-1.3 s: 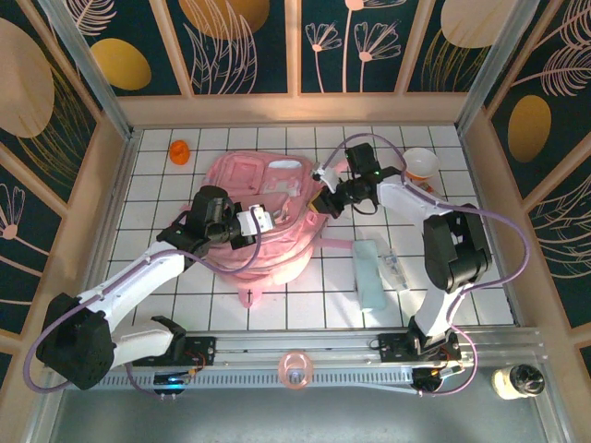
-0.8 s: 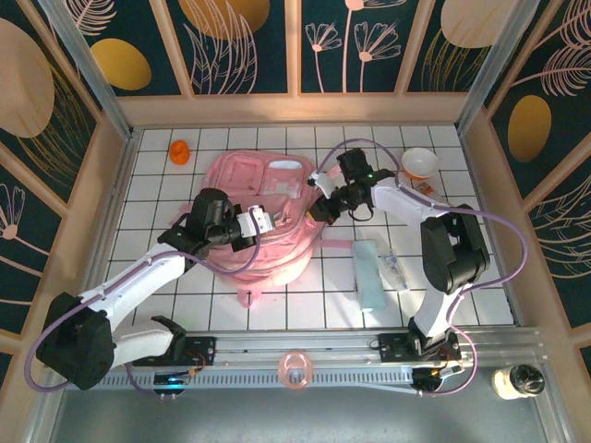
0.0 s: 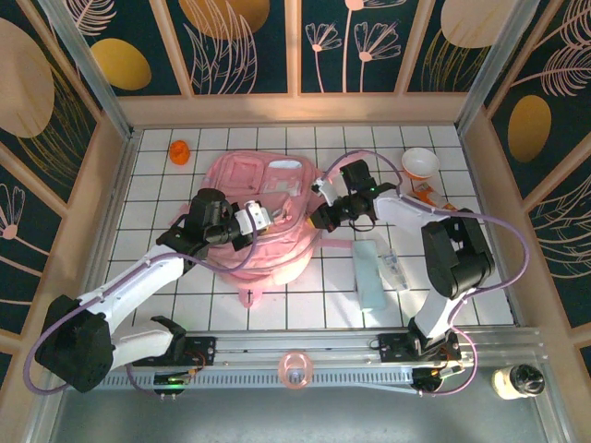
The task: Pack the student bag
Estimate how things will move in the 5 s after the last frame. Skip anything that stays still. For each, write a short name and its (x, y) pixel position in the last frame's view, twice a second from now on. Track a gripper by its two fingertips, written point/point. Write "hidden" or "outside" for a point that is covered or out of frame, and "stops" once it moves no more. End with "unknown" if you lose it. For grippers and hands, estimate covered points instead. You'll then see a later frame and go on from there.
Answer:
pink backpack: (260, 220) (255, 221) (251, 223) (248, 222) (253, 213) (257, 205) (260, 201) (261, 200) (261, 206) stops
robot's left gripper: (266, 220)/(267, 220) (273, 212)/(273, 213) (270, 220)/(271, 220) (269, 215)/(269, 215) (278, 189)/(279, 189) (277, 171)/(278, 171) (276, 163)/(276, 163) (276, 169)/(277, 169) (278, 179)/(278, 179) (282, 181)/(282, 181) (254, 187)/(272, 190)
robot's right gripper: (309, 222)/(309, 222) (299, 231)/(299, 231) (292, 241)/(292, 241) (294, 227)/(294, 227) (284, 236)/(284, 236) (277, 240)/(277, 240) (266, 243)/(269, 242) (293, 218)/(302, 218) (283, 226)/(294, 229) (275, 229)/(276, 229) (277, 220)/(277, 220)

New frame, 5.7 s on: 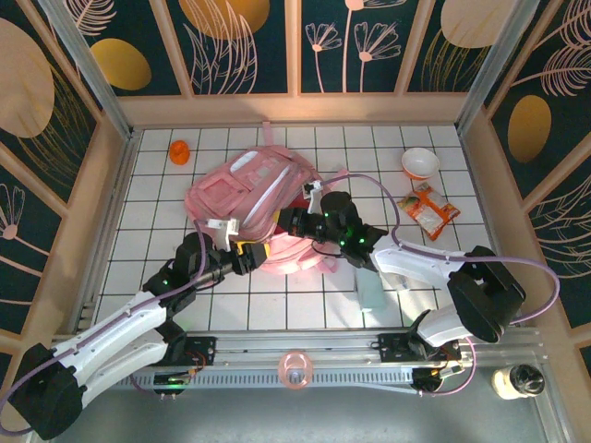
pink backpack: (261, 209) (261, 209) (261, 209) (261, 209) (260, 208) (276, 214) (278, 214) (278, 212) (275, 203) (271, 195) (269, 188)
robot's left gripper: (256, 245)/(268, 246) (259, 246)/(270, 247) (263, 245)/(269, 246) (265, 244)/(266, 244) (256, 241)/(256, 241) (230, 236)/(230, 235) (217, 215)/(219, 215) (196, 204)/(212, 196) (201, 204)/(217, 195) (205, 204)/(221, 195) (219, 228)/(232, 221)
robot's right gripper: (276, 216)/(276, 216) (275, 215)/(275, 215) (274, 214)/(274, 214) (274, 215)/(274, 215) (278, 214)/(278, 214) (286, 201)/(286, 201) (285, 199)/(285, 199) (275, 188)/(275, 188) (255, 185)/(256, 186) (253, 207)/(259, 214) (251, 223)/(259, 229)

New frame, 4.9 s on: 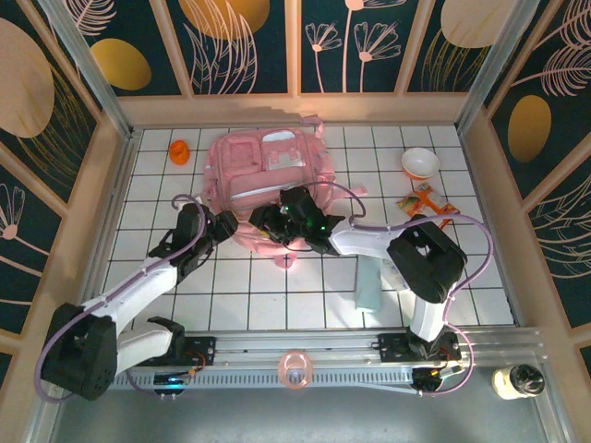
pink backpack: (269, 188) (269, 188) (270, 189) (270, 189) (270, 189) (271, 189) (271, 189) (270, 189) (271, 197) (273, 207) (275, 211)
light blue pencil case: (368, 276) (368, 276) (368, 276) (369, 276) (370, 268) (370, 260) (365, 227) (364, 227) (354, 224) (320, 225) (290, 225)
robot's left gripper: (217, 225)/(231, 217) (219, 232)/(234, 223) (203, 214)/(219, 203) (207, 220)/(223, 210) (208, 219)/(224, 209) (222, 196)/(236, 197) (246, 200)/(260, 218) (260, 197)/(272, 217) (263, 191)/(263, 191) (264, 189)/(264, 189) (270, 187)/(270, 187)
robot's right gripper: (250, 220)/(258, 227) (270, 222)/(280, 227) (350, 248)/(366, 255) (357, 275)/(382, 284) (356, 278)/(380, 285) (357, 264)/(376, 270) (351, 227)/(368, 235) (350, 227)/(366, 235) (345, 224)/(360, 233) (301, 234)/(313, 243) (279, 216)/(290, 230)

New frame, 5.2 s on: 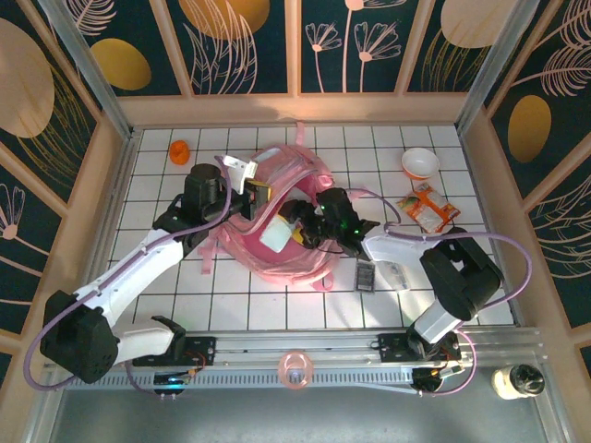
light blue pencil case: (286, 221) (270, 222) (262, 212) hidden hidden hidden hidden hidden hidden hidden hidden
clear plastic stationery case: (395, 270) (395, 270) (395, 270) (395, 270) (395, 270) (395, 270) (395, 270) (398, 268) (400, 265) (370, 246) (341, 227)
robot's right gripper: (279, 214)/(290, 231) (274, 238)/(284, 252) (258, 228)/(262, 234) (258, 213)/(263, 220) (300, 216)/(311, 224) (365, 263)/(385, 271) (387, 260)/(408, 271) (396, 254)/(417, 267) (394, 260)/(415, 272) (395, 263)/(406, 270) (366, 220)/(376, 226)

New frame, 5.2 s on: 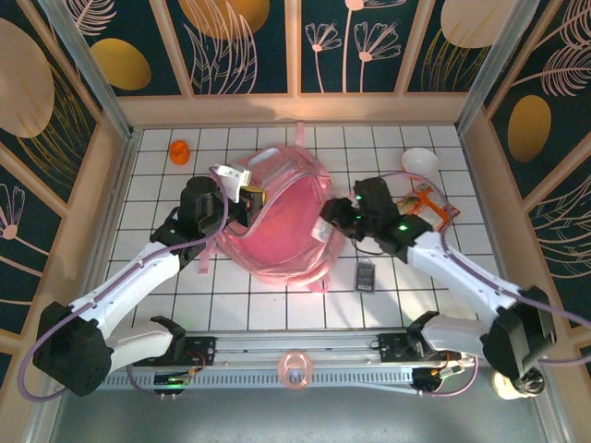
pink backpack: (280, 214) (279, 214) (278, 214) (278, 214) (278, 214) (278, 214) (273, 213) (270, 212) stops
clear plastic stationery case: (329, 220) (287, 226) (273, 221) (272, 220) hidden hidden hidden hidden hidden hidden hidden
robot's left gripper: (262, 191)/(262, 191) (262, 191)/(262, 191) (262, 191)/(262, 191) (262, 191)/(262, 191) (262, 191)/(262, 191) (261, 191)/(261, 191) (277, 220)/(282, 225) (261, 207)/(281, 215) (212, 213)/(233, 203) (210, 227)/(226, 212) (206, 225)/(222, 210)
robot's right gripper: (323, 212)/(332, 219) (283, 218)/(292, 226) (273, 208)/(283, 220) (269, 237)/(275, 242) (253, 218)/(256, 222) (286, 219)/(292, 224) (326, 200)/(337, 207) (325, 198)/(344, 199) (289, 229)/(300, 211) (282, 275)/(282, 255) (285, 264)/(285, 258)

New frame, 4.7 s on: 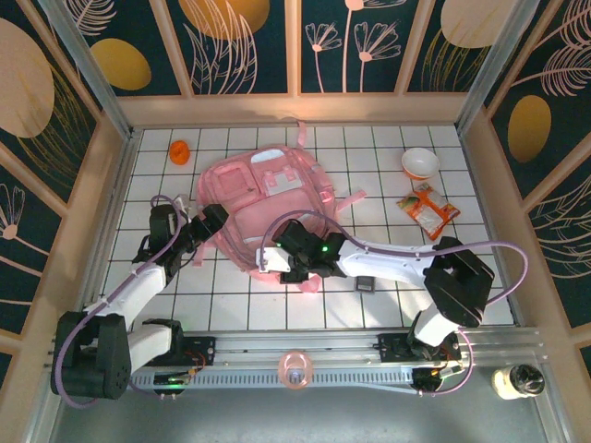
pink backpack: (269, 211) (271, 205) (273, 201) (273, 200) (273, 200) (273, 200) (273, 201) (270, 203) (265, 202) (260, 200) (260, 200)
robot's left gripper: (208, 226)/(224, 211) (205, 223)/(222, 210) (218, 227)/(230, 217) (223, 226)/(231, 216) (221, 222)/(228, 213) (223, 220)/(229, 213) (226, 217)/(228, 214) (223, 219)/(223, 219) (219, 217)/(220, 216) (220, 225)/(223, 224) (218, 228)/(224, 226)
robot's right gripper: (283, 274)/(283, 254) (289, 258)/(289, 258) (308, 238)/(308, 238) (308, 241)/(308, 241) (308, 242)/(308, 242) (308, 242)/(308, 242) (308, 242)/(308, 242) (307, 241)/(307, 241) (300, 236)/(300, 236) (299, 232)/(299, 232) (299, 231)/(299, 231)

